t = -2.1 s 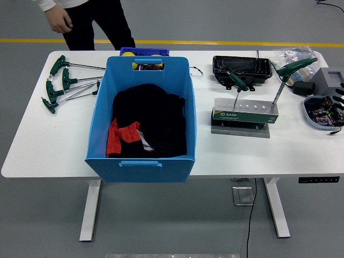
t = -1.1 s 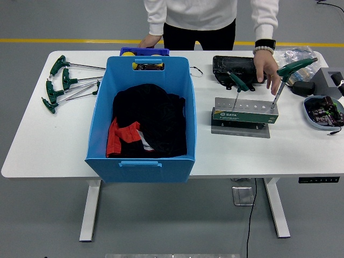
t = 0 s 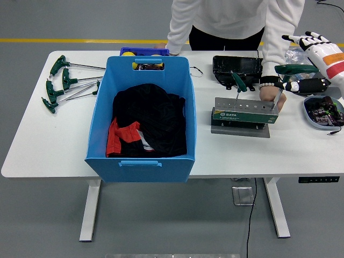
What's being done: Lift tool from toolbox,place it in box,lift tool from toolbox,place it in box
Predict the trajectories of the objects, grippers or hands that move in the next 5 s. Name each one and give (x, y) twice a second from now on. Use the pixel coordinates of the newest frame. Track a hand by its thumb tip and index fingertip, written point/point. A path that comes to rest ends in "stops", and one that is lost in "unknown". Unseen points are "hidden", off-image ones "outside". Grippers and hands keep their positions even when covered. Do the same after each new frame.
right robot hand: (274, 84)/(282, 37) (273, 73)/(281, 35) (272, 81)/(278, 58) (277, 82)/(286, 64) (275, 80)/(291, 63) (277, 81)/(294, 62) (279, 85)/(295, 66) (275, 83)/(293, 63) (273, 80)/(294, 60) (272, 81)/(295, 61) (277, 73)/(299, 54)
left robot hand: outside outside (43, 257)/(46, 254) (42, 257)/(46, 250) (40, 257)/(46, 247) (39, 257)/(46, 244) (39, 257)/(46, 243) (38, 257)/(46, 242) (38, 257)/(46, 241) (38, 257)/(46, 243) (38, 257)/(45, 247)

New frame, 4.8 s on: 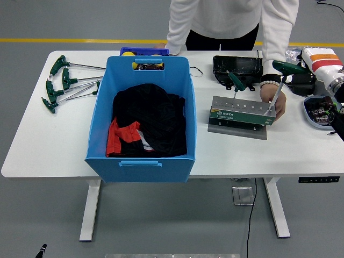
large green T-handle hex key: (284, 80) (288, 70) (291, 60) (287, 45) (253, 19) (183, 31) (154, 81) (143, 111) (137, 128) (134, 136) (130, 139)
right robot hand: (275, 79)/(297, 59) (280, 64)/(303, 47) (282, 53)/(306, 35) (278, 35)/(302, 18) (249, 7)/(268, 3) (170, 20)/(192, 1) (137, 74)/(152, 48) (142, 88)/(150, 64) (156, 90)/(160, 68) (184, 88)/(190, 69) (219, 89)/(226, 72)
left robot hand: (38, 257)/(45, 245) (39, 257)/(44, 250) outside outside outside outside (35, 257)/(38, 255) stops
human hand on the right: (264, 107)/(270, 122) (261, 106)/(268, 120) (252, 97)/(257, 105) (227, 91)/(234, 99) (220, 97)/(229, 104) (220, 99)/(229, 106) stops

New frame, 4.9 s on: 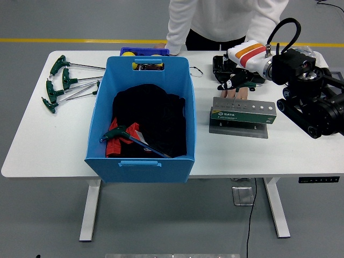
small green T-handle hex key: (241, 91) (239, 91) (238, 92) (238, 93) (239, 93) (242, 94) (242, 95) (244, 93) (245, 87) (235, 68) (206, 54)
green and metal SATA tool rack: (242, 117) (242, 117) (242, 117) (242, 117) (243, 117) (245, 118) (246, 119) (248, 121) (250, 120) (250, 118) (246, 116)
right robot hand: (218, 88)/(225, 70) (222, 95)/(231, 77) (220, 103)/(228, 86) (222, 109)/(230, 92) (227, 110)/(235, 93) (232, 113)/(241, 96) (230, 112)/(239, 95) (230, 109)/(240, 91) (228, 93)/(238, 79) (215, 71)/(227, 57) (184, 60)/(198, 42)
human hand on the right: (222, 99)/(230, 106) (222, 99)/(230, 106) (222, 99)/(230, 106) (222, 99)/(230, 106) (224, 99)/(231, 106) (226, 99)/(233, 106) (226, 101)/(234, 108) (228, 102)/(236, 109) (228, 102)/(236, 109) (231, 100)/(238, 107) (229, 97)/(235, 104)

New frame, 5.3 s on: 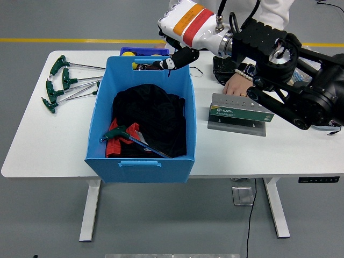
small green T-handle hex key: (174, 53) (150, 106) (132, 145) stops
right robot hand: (153, 64)/(166, 41) (152, 99)/(143, 65) (164, 103)/(145, 61) (195, 98)/(186, 59) (237, 88)/(245, 53) (288, 79)/(291, 64) (333, 74)/(320, 73) (337, 77)/(321, 78) (329, 75)/(315, 74) (326, 71)/(316, 67) (325, 71)/(315, 68)
left robot hand: (33, 257)/(35, 255) (33, 257)/(35, 254) (34, 257)/(36, 255) (35, 257)/(37, 256) outside outside outside outside outside (42, 257)/(45, 252) (42, 257)/(46, 251)
human hand on the left: (164, 50)/(154, 47) (160, 47)/(156, 47) (153, 43)/(158, 47) outside outside outside outside outside outside outside outside
human hand on the right: (224, 95)/(229, 102) (222, 64)/(228, 69) (198, 23)/(204, 24) (163, 15)/(168, 16) outside outside outside outside outside outside outside

